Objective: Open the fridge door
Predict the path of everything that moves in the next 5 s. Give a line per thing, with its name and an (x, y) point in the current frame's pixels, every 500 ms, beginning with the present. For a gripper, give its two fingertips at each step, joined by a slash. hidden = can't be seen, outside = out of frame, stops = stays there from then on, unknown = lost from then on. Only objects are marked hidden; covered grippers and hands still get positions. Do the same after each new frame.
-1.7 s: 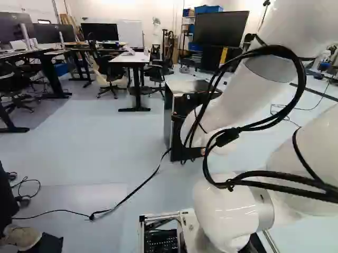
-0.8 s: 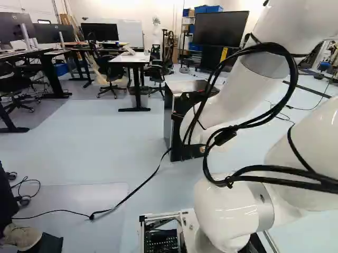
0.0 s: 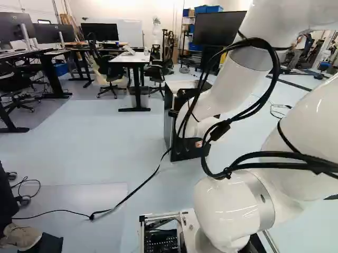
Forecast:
robot gripper: (175, 107)/(205, 108) (172, 105)/(201, 107) (170, 102)/(196, 106) (170, 100)/(194, 105) (171, 98)/(190, 105) (173, 96)/(187, 105) (174, 94)/(183, 105) (175, 93)/(180, 106) (176, 92)/(178, 107) (178, 92)/(179, 107) (179, 92)/(180, 107)

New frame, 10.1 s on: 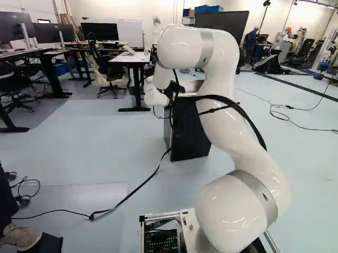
black mini fridge door: (194, 128) (194, 128) (194, 128) (194, 128) (194, 128) (194, 128) (195, 128) (197, 131) (200, 135) (204, 137) (208, 139)
robot gripper: (183, 92)/(183, 108) (184, 92)/(184, 108) (182, 93)/(182, 109) (180, 93)/(180, 109) (179, 92)/(179, 108) (181, 92)/(181, 108) (184, 93)/(184, 109) (185, 102)/(191, 118) (186, 112)/(197, 128) (191, 121)/(202, 138) (198, 125)/(206, 141)

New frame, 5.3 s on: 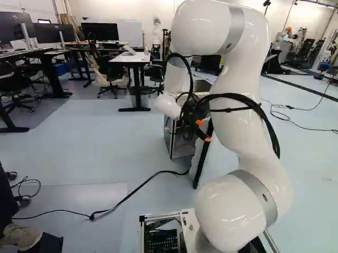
black mini fridge door: (209, 140) (210, 140) (211, 140) (213, 141) (217, 141) (221, 141) (225, 141) (228, 141) stops
black strap with cord: (114, 208) (114, 208) (114, 208) (114, 207) (114, 205) (115, 205) (116, 209) (119, 213) stops
robot gripper: (202, 124)/(210, 140) (208, 123)/(216, 139) (209, 122)/(215, 137) (213, 119)/(219, 135) (220, 116)/(225, 131) (228, 113)/(232, 128) (236, 110)/(240, 125) (243, 108)/(247, 123) (241, 108)/(245, 123) (235, 109)/(238, 124) (229, 110)/(232, 125)

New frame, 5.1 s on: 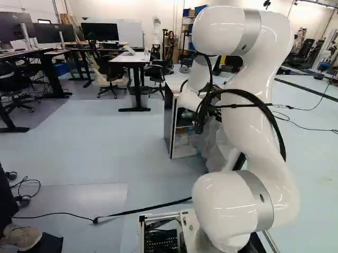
robot gripper: (228, 110)/(230, 125) (224, 110)/(226, 126) (224, 109)/(226, 125) (226, 106)/(229, 122) (227, 103)/(231, 119) (223, 98)/(234, 112) (210, 95)/(232, 105) (197, 98)/(226, 104) (187, 102)/(218, 104) (182, 109)/(214, 109) (180, 113)/(213, 112)

